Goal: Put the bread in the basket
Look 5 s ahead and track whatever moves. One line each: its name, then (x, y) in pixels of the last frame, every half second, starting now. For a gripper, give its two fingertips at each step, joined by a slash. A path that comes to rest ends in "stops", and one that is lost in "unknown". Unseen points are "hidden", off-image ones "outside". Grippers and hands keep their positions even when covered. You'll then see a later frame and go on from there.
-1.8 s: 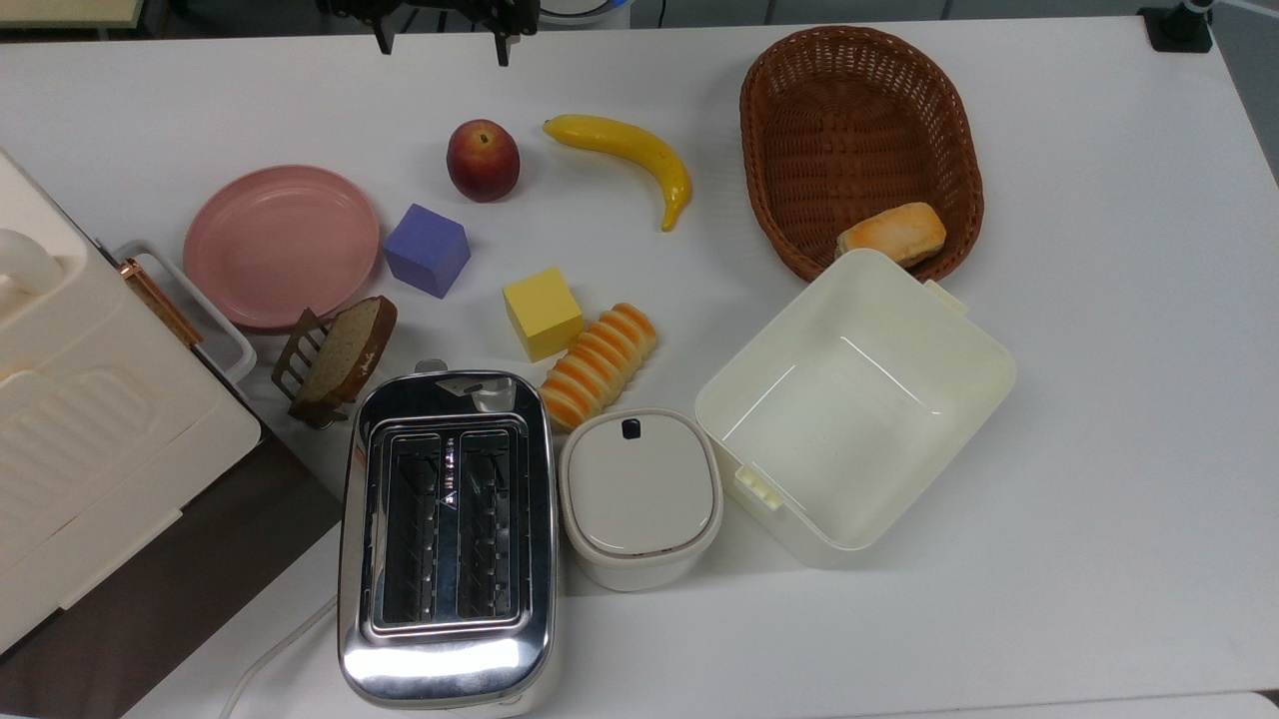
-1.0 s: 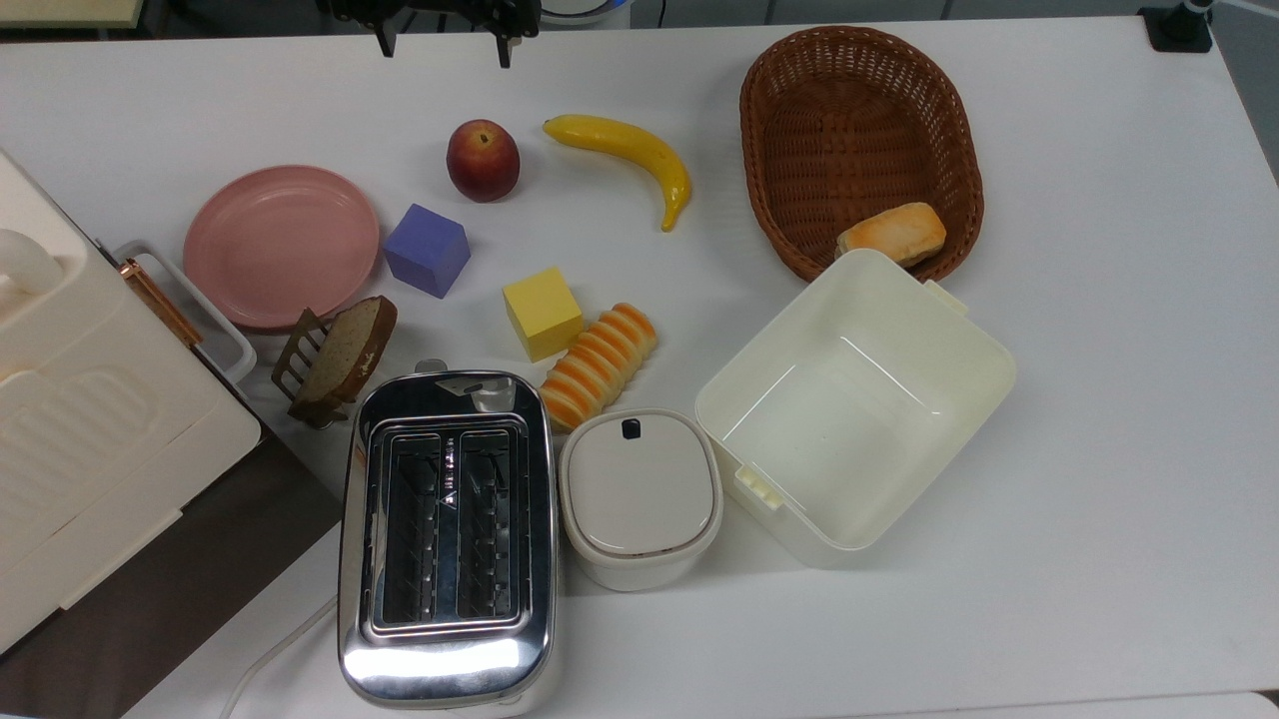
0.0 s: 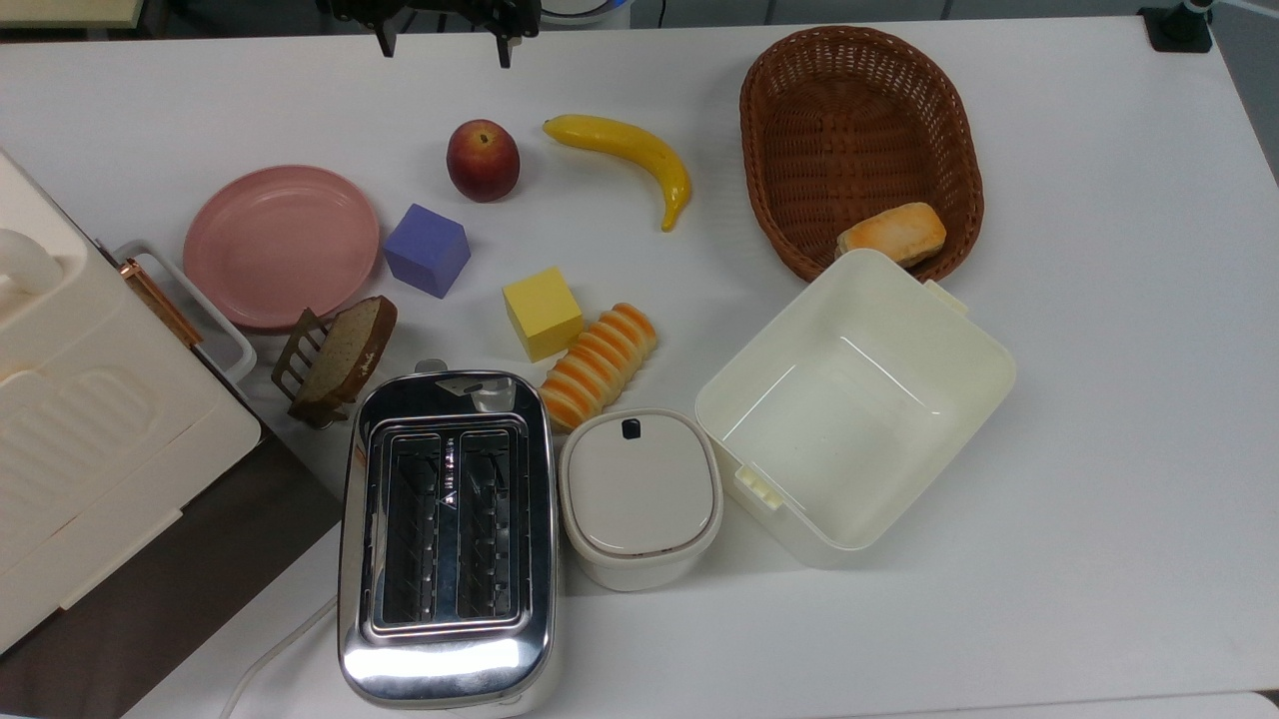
gripper: (397, 53)/(502, 63) (400, 47)/(504, 56) (401, 49)/(505, 58) (405, 55)/(507, 64) (411, 67)/(512, 76) (414, 114)/(512, 136) (430, 164)/(519, 200) (474, 261)/(556, 303) (481, 279)/(562, 321) (501, 307)/(582, 346) (500, 325)/(581, 365)

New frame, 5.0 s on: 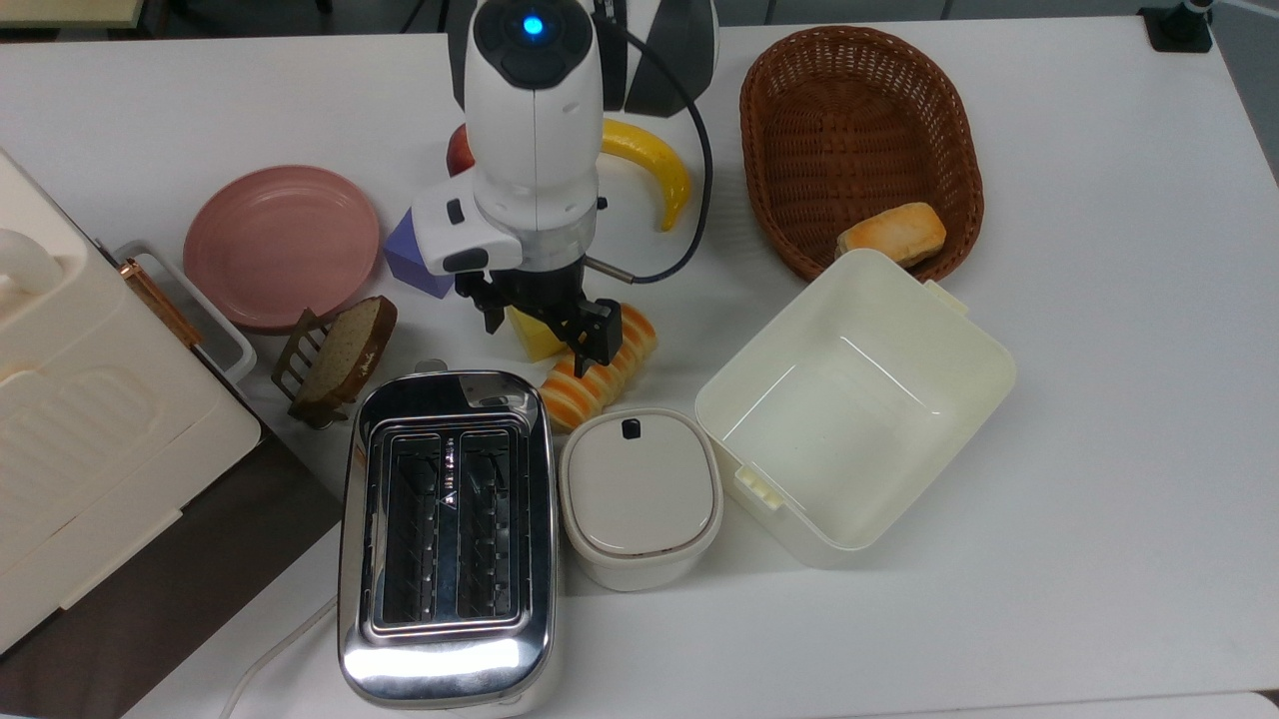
long striped bread roll: (598, 365) (598, 365) (598, 365) (598, 365) (598, 365) (597, 365) (596, 365) (596, 367) (578, 350) (569, 303) (629, 233)
gripper: (500, 329)/(581, 369) (500, 352)/(580, 391) (504, 360)/(584, 399) (514, 363)/(594, 400) (523, 367)/(603, 403) (525, 369)/(605, 404) (524, 373)/(599, 406) (557, 393)/(573, 400) (538, 383)/(553, 389) (516, 328)/(531, 336) (593, 247)/(609, 253)

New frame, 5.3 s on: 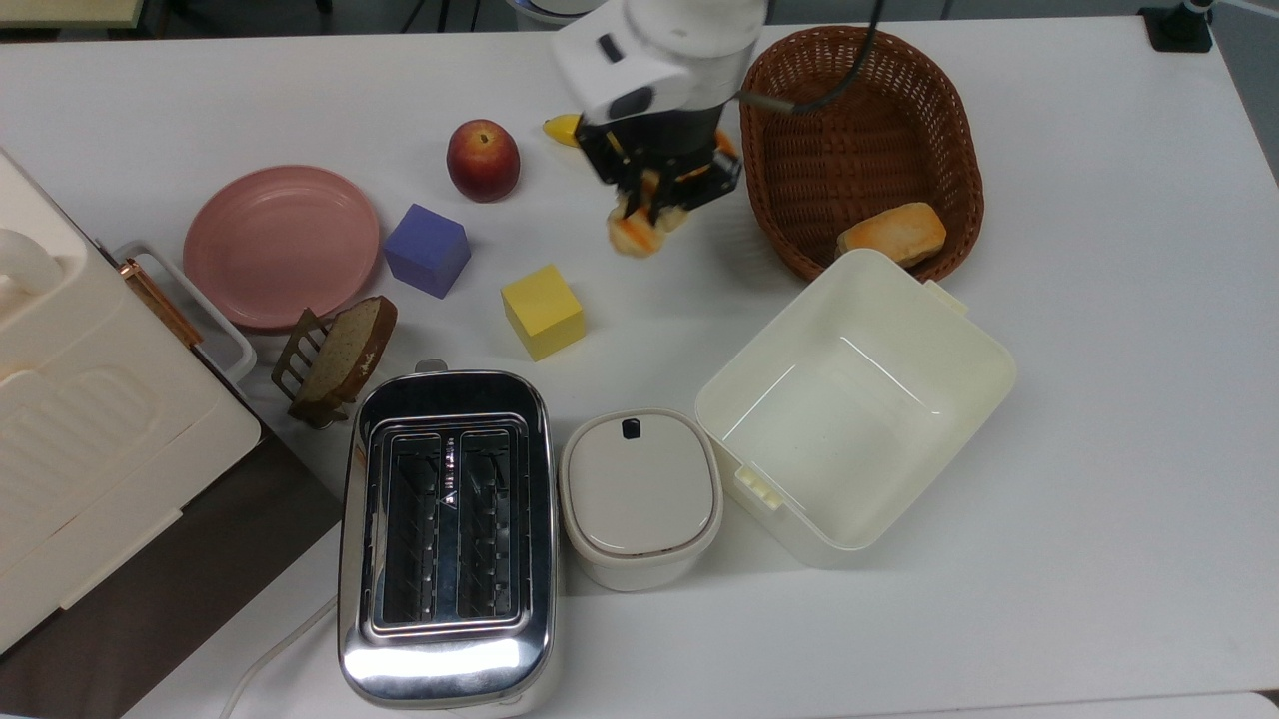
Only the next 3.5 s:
long striped bread roll: (671, 194) (720, 130) (782, 72) (825, 42) (846, 60) (868, 160) stops
gripper: (635, 213)/(652, 218) (694, 135)/(710, 139) (785, 88)/(800, 90) (831, 55)/(845, 56) (831, 56)/(866, 57) (813, 50)/(894, 53) (730, 54)/(824, 70) (454, 36)/(560, 70)

